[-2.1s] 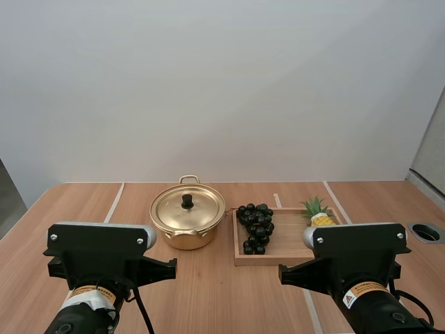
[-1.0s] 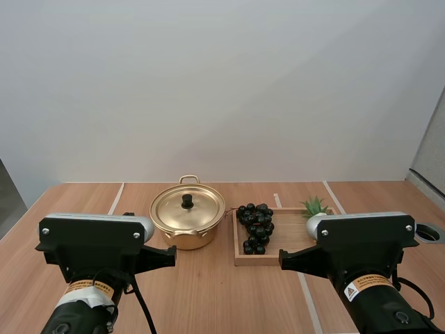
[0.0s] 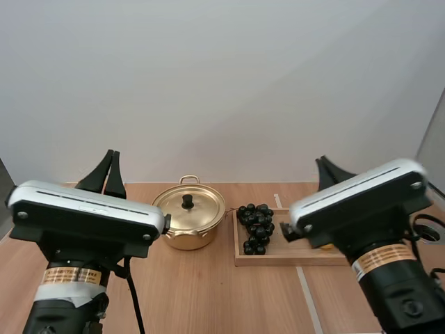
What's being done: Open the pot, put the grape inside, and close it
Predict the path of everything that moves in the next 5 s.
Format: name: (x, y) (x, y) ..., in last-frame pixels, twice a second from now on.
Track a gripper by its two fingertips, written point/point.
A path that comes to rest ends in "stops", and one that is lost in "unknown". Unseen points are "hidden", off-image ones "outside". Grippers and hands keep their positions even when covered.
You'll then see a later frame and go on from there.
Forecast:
robot's left gripper: (115, 161)/(115, 161) (73, 62)/(73, 62) outside outside outside outside/(149, 5) (128, 85)/(168, 93) (150, 152)/(184, 160) (161, 169)/(191, 178) (165, 175)/(195, 183) (173, 187)/(201, 193)
robot's right gripper: (324, 162)/(324, 162) (351, 79)/(351, 79) outside outside outside outside outside outside outside (283, 37)/(327, 42) (270, 100)/(309, 105)

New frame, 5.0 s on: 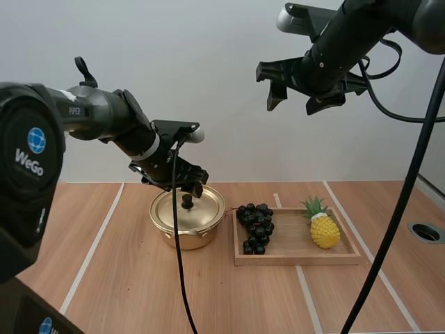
gold pot lid with black knob: (188, 207) (188, 207) (188, 207) (187, 201) (185, 186) (184, 177) hidden hidden hidden hidden hidden
robot's left gripper: (173, 187)/(201, 193) (167, 189)/(194, 196) (172, 185)/(199, 192) (175, 197)/(201, 203) (185, 196)/(196, 198) (180, 131)/(190, 133) (138, 56)/(153, 60) outside outside outside outside
robot's right gripper: (270, 100)/(309, 105) (270, 101)/(308, 106) (270, 101)/(308, 106) (270, 101)/(308, 106) (270, 101)/(308, 106) (270, 102)/(308, 104) (270, 102)/(308, 104) (270, 103)/(308, 104) (264, 134)/(301, 136) (261, 180)/(296, 182) (252, 206)/(284, 210)

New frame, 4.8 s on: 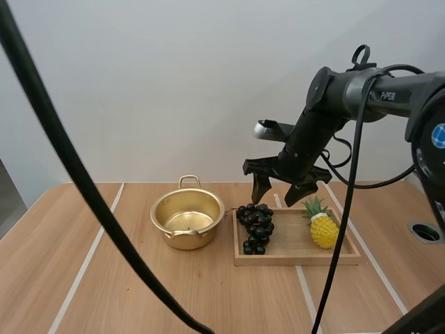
bunch of dark grapes: (256, 227) (256, 227) (256, 227) (254, 228) (258, 227) (253, 200) (251, 146) (232, 119) (204, 130) (178, 167) (184, 193)
robot's right gripper: (255, 198)/(288, 201) (252, 212)/(282, 215) (239, 233)/(268, 224) (239, 236)/(266, 226) (245, 238)/(268, 228) (245, 199)/(259, 194) (248, 153)/(262, 149) (233, 112)/(248, 108) (197, 131)/(210, 127) (174, 166)/(185, 160) (182, 194)/(191, 186)

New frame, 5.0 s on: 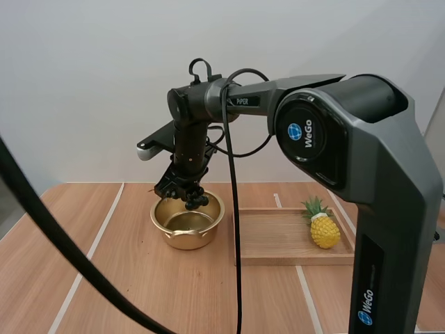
gold pot lid with black knob: hidden hidden hidden hidden hidden hidden hidden hidden hidden (126, 0) (147, 75)
bunch of dark grapes: (184, 193) (186, 207) (185, 214) stops
robot's left gripper: outside outside outside outside outside outside outside outside outside outside (144, 59)/(159, 62)
robot's right gripper: (182, 194)/(191, 186) (185, 211)/(194, 204) (186, 230)/(195, 223) (188, 232)/(196, 225) (189, 231)/(197, 224) (184, 222)/(206, 204) (180, 184)/(202, 165) (232, 55)/(265, 43) outside outside outside

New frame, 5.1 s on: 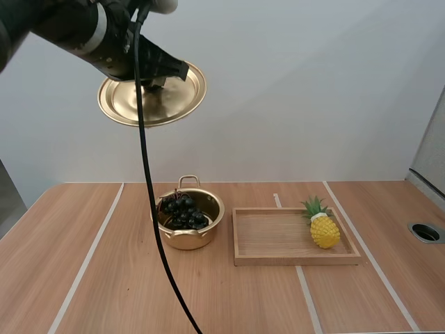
gold pot lid with black knob: (152, 93) (162, 140) (173, 173) (186, 184) (188, 196) (184, 207) (184, 208) (189, 206) stops
robot's left gripper: (146, 72)/(161, 76) (159, 125)/(171, 129) (170, 159)/(181, 162) (185, 173)/(194, 177) (187, 185)/(196, 188) (184, 196)/(193, 200) (187, 198)/(195, 202) (191, 195)/(200, 198) (187, 199)/(196, 202) (187, 200)/(196, 203) (177, 188)/(203, 196)

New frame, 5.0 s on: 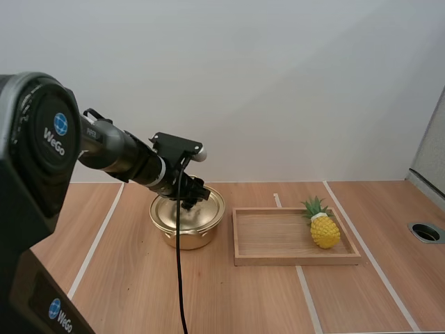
robot's left gripper: (177, 188)/(203, 196) (162, 120)/(168, 122) outside outside outside outside (77, 151)/(77, 151) (96, 191)/(96, 191) (106, 200)/(106, 200) (115, 205)/(115, 205) (114, 205)/(115, 205)
robot's right gripper: outside outside outside outside outside outside (341, 177)/(341, 177) (325, 236)/(325, 236) (324, 245)/(324, 245) stops

